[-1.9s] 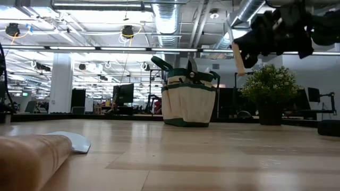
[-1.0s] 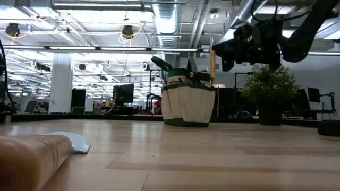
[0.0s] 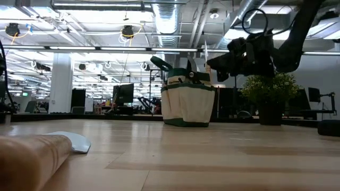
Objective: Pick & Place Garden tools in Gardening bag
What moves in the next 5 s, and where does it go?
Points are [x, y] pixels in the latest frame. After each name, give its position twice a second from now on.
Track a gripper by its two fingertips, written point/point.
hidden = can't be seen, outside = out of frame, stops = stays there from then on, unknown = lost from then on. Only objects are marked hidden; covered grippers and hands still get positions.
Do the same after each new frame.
wooden-handled garden trowel: [208, 66] [209, 74] [210, 83] [211, 88] stops
left gripper: outside outside outside outside outside outside [112, 37]/[125, 29] [76, 51]/[103, 44] [60, 93]/[105, 84] [35, 117]/[106, 100] [26, 126]/[98, 112]
right gripper: [207, 62]/[208, 64] [208, 68]/[209, 70] [209, 74]/[210, 76] [210, 74]/[210, 77] [211, 64]/[210, 70] [213, 55]/[209, 63] [225, 30]/[221, 42] [238, 15]/[231, 29] [243, 18]/[236, 32] [244, 22]/[238, 38] [244, 25]/[238, 40]

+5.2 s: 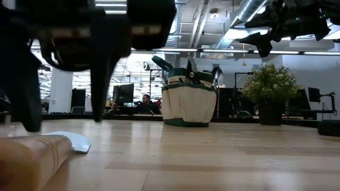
narrow wooden-handled trowel: [41, 155] [41, 152] [54, 140] [78, 140] [103, 142] [106, 155] [103, 152] [91, 147] [65, 140] [78, 133] [108, 67]
left gripper: [33, 131]/[98, 121] [36, 149]/[99, 148] [68, 136]/[101, 139] [98, 98]/[104, 97] [104, 94]/[120, 89] [101, 122]/[141, 110] [89, 134]/[145, 127] [80, 140]/[132, 138] [75, 138]/[96, 142] [84, 134]/[99, 137] [113, 73]/[127, 77]

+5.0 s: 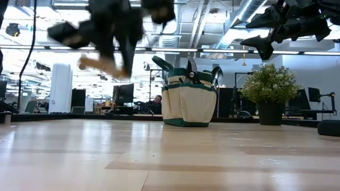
narrow wooden-handled trowel: [108, 67] hidden hidden hidden hidden hidden hidden [108, 4] [118, 18] [135, 42] [150, 61]
left gripper: [113, 73]/[127, 77] outside outside outside outside outside outside outside outside outside [153, 59]/[152, 61]
right gripper: [245, 27]/[240, 43] [245, 27]/[240, 43] [242, 30]/[240, 47] [242, 35]/[240, 52] stops

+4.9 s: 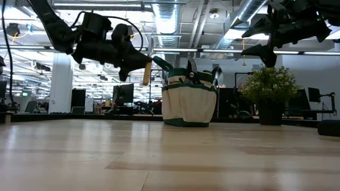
narrow wooden-handled trowel: [149, 61] [157, 61] [163, 62] [166, 67] [166, 71] [164, 72] [164, 74] [165, 79] [165, 85] [165, 91] [166, 92]
left gripper: [152, 59]/[151, 61] [160, 60]/[158, 62] [166, 60]/[164, 62] [169, 65]/[167, 67] [170, 70]/[169, 72] [166, 73]/[165, 75] [166, 77]/[165, 79] [168, 82]/[166, 83] [167, 84]/[165, 86] [165, 79]/[160, 85] [159, 76]/[155, 82]

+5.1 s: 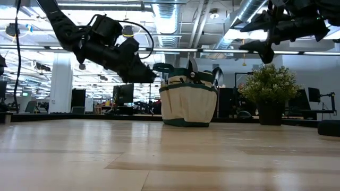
left gripper: [157, 76]/[154, 81] [154, 86]/[150, 92] [152, 86]/[148, 93] [140, 40]/[138, 52] [121, 0]/[114, 1] [101, 3]/[101, 6] [101, 22]/[100, 25] [100, 41]/[98, 44] [99, 52]/[98, 54] [99, 57]/[98, 60] [99, 65]/[98, 67]
right gripper: [240, 31]/[239, 48] [239, 30]/[238, 48] [239, 30]/[238, 48] [239, 24]/[236, 41] [240, 18]/[238, 22] [251, 12]/[251, 14] [259, 13]/[259, 16] [267, 14]/[266, 17] [268, 24]/[267, 27] [263, 39]/[262, 42] [261, 49]/[260, 51]

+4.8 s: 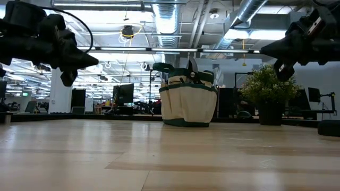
left gripper: [99, 60]/[98, 63] [96, 50]/[95, 52] [89, 24]/[88, 27] [85, 12]/[84, 14] [81, 0]/[80, 1] [84, 31]/[83, 33] [86, 55]/[85, 58] stops

